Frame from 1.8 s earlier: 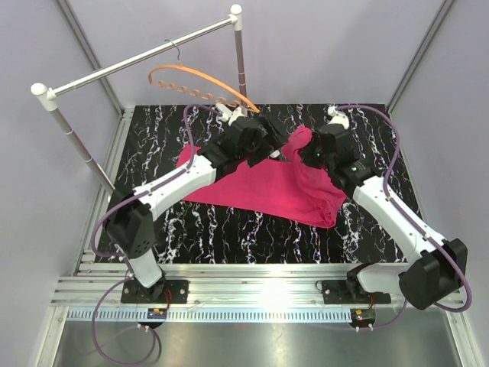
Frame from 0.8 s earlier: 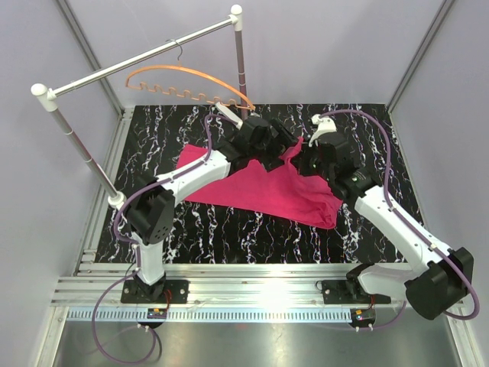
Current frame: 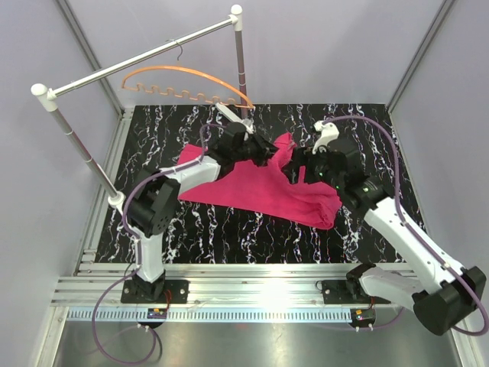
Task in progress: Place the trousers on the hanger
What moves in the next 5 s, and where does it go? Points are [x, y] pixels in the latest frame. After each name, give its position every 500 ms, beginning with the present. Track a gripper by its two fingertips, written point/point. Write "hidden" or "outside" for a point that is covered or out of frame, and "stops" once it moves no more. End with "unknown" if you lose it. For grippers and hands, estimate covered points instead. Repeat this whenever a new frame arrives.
pink trousers: [266, 183] [258, 174] [247, 175] [242, 178] [249, 182] [273, 192] stops
orange hanger: [186, 83] [189, 83] [158, 94] [152, 96] [151, 97] [152, 101] [153, 101] [154, 104] [155, 108] [156, 110] [158, 110]
robot's left gripper: [286, 155]/[286, 153] [265, 131]/[265, 130] [238, 138]/[239, 137] [236, 145]/[237, 144] [232, 157]/[233, 156] [246, 173]/[247, 173] [227, 182]/[230, 181] [175, 174]/[200, 165] [198, 189]/[222, 183] [217, 194]/[219, 194] [223, 175]/[223, 175]
robot's right gripper: [283, 168]/[305, 163] [302, 168]/[329, 170] [310, 172]/[335, 179] [297, 189]/[319, 196] [302, 194]/[302, 194] [336, 197]/[336, 197] [334, 197]/[336, 198] [331, 191]/[353, 199] [332, 186]/[355, 195] stops

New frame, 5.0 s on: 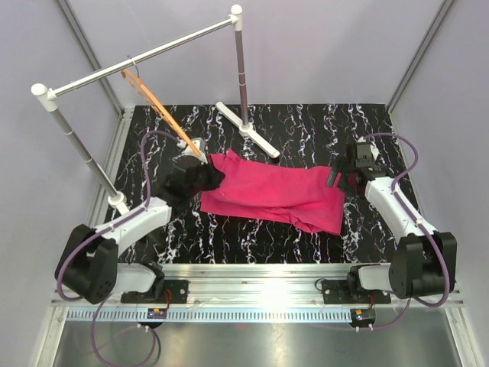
orange hanger: [158, 110] [155, 105] [154, 103] [152, 98] [156, 103] [153, 105] [148, 103] [153, 99] [180, 105] [217, 128] [261, 172]
robot's left gripper: [223, 175]/[223, 175] [213, 186]/[226, 185] [194, 173]/[218, 170] [179, 172]/[206, 167] [156, 117]/[183, 102] [158, 110]/[181, 95] [174, 101]/[175, 101] [182, 101]/[183, 101] [207, 108]/[207, 107] [237, 139]/[238, 139] [278, 187]/[278, 187]
robot's right gripper: [332, 185]/[355, 194] [331, 186]/[355, 194] [331, 185]/[355, 193] [331, 185]/[355, 194] [330, 185]/[353, 194] [328, 184]/[351, 192] [327, 185]/[350, 193] [327, 185]/[350, 193] [328, 186]/[351, 194] [334, 192]/[357, 202] [327, 197]/[348, 209]

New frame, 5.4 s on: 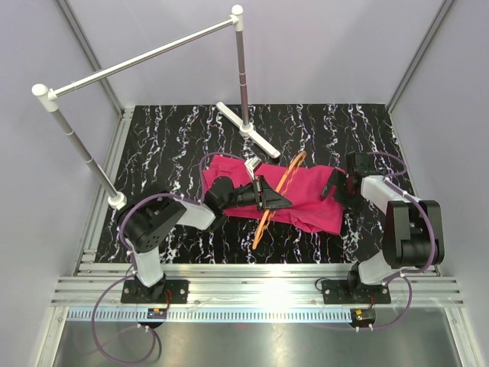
pink trousers: [273, 193] [277, 191] [280, 189] [268, 187] [257, 186] [253, 186] stops
orange hanger: [278, 199] [278, 197] [279, 195] [276, 192] [272, 192] stops
robot's left gripper: [292, 203]/[292, 202] [295, 201]/[295, 201] [295, 200]/[295, 200] [292, 196]/[293, 196] [288, 196]/[288, 196] [286, 197]/[287, 197] [283, 196]/[283, 196] [282, 197]/[283, 196] [282, 197]/[282, 197] [284, 198]/[285, 198] [288, 200]/[288, 200]
robot's right gripper: [323, 200]/[343, 211] [330, 203]/[330, 203] [332, 186]/[332, 186] [307, 176]/[307, 176] [280, 176]/[280, 176] [267, 180]/[267, 180] [264, 177]/[271, 183] [272, 180]/[283, 184] [275, 175]/[286, 178] [268, 174]/[277, 177] [270, 176]/[272, 177]

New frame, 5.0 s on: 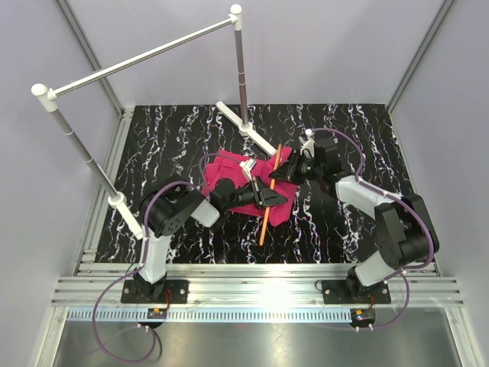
pink trousers: [251, 186] [253, 185] [254, 185] [254, 185] [254, 185] [254, 185] [254, 183] [249, 180] [243, 175] [239, 175] [242, 183]
orange hanger: [270, 194] [274, 190] [276, 187] [276, 187] [276, 187] [276, 187] [278, 187] [274, 182] [274, 181] [269, 183] [274, 186]
robot's left gripper: [288, 200]/[288, 200] [286, 207]/[289, 203] [272, 194]/[274, 190] [260, 177]/[267, 176] [258, 185]/[268, 182] [267, 184]/[277, 181] [276, 181]/[276, 181] [261, 170]/[261, 169] [245, 166]/[245, 166] [222, 169]/[222, 169] [216, 185]/[218, 184]
robot's right gripper: [270, 176]/[271, 177] [272, 176]/[273, 177] [275, 174]/[276, 175] [275, 175]/[277, 176] [275, 175]/[276, 176] [275, 176]/[276, 176] [278, 176]/[279, 177] [282, 171]/[283, 171] [284, 169]/[285, 170] [282, 171]/[283, 172] [284, 174]/[285, 175]

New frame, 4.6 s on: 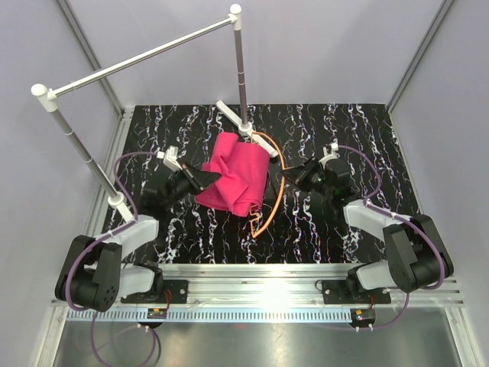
pink trousers: [238, 175] [244, 185] [247, 185] [248, 182] [247, 183] [247, 184] [249, 172] [253, 169] [244, 166] [218, 157] [203, 154]
orange hanger: [268, 183] [275, 187] [280, 187] [276, 181] [274, 181] [271, 181] [272, 167] [273, 167] [259, 160] [229, 146] [207, 138]
robot's left gripper: [219, 173]/[219, 173] [210, 189]/[216, 185] [181, 168]/[199, 161] [226, 171]/[244, 175] [258, 174]/[275, 182] [276, 180]/[291, 190] [286, 187]/[286, 187] [287, 186]/[287, 187] [277, 174]/[277, 174] [247, 148]/[247, 148] [220, 139]/[220, 138]
robot's right gripper: [283, 172]/[283, 173] [287, 174]/[288, 175] [291, 174]/[292, 174] [284, 164]/[285, 164] [274, 163]/[275, 164] [273, 164]/[274, 164] [276, 163]/[277, 163] [276, 162]/[279, 163] [280, 166]/[292, 168] [286, 178]/[299, 182] [288, 180]/[303, 184]

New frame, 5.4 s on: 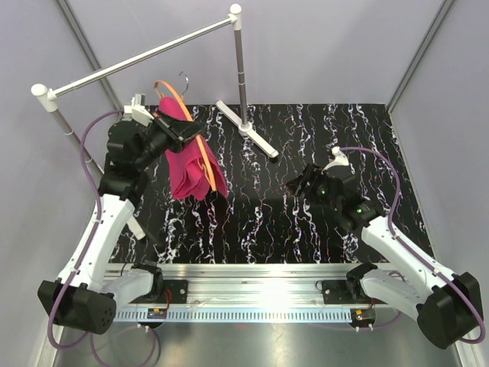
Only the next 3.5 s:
pink trousers: [189, 153] [161, 139] [158, 135] [159, 142] [166, 144] [162, 148] [153, 123] [160, 138]
orange hanger: [190, 133] [160, 113] [152, 108] [153, 114] [156, 118] [151, 125] [142, 110] [146, 120]
robot's left gripper: [205, 123]/[205, 123] [172, 96]/[172, 96] [160, 88]/[160, 88] [162, 96]/[162, 96] [160, 103]/[161, 89] [144, 125]/[160, 118] [141, 172]/[163, 162] [137, 198]/[158, 185]

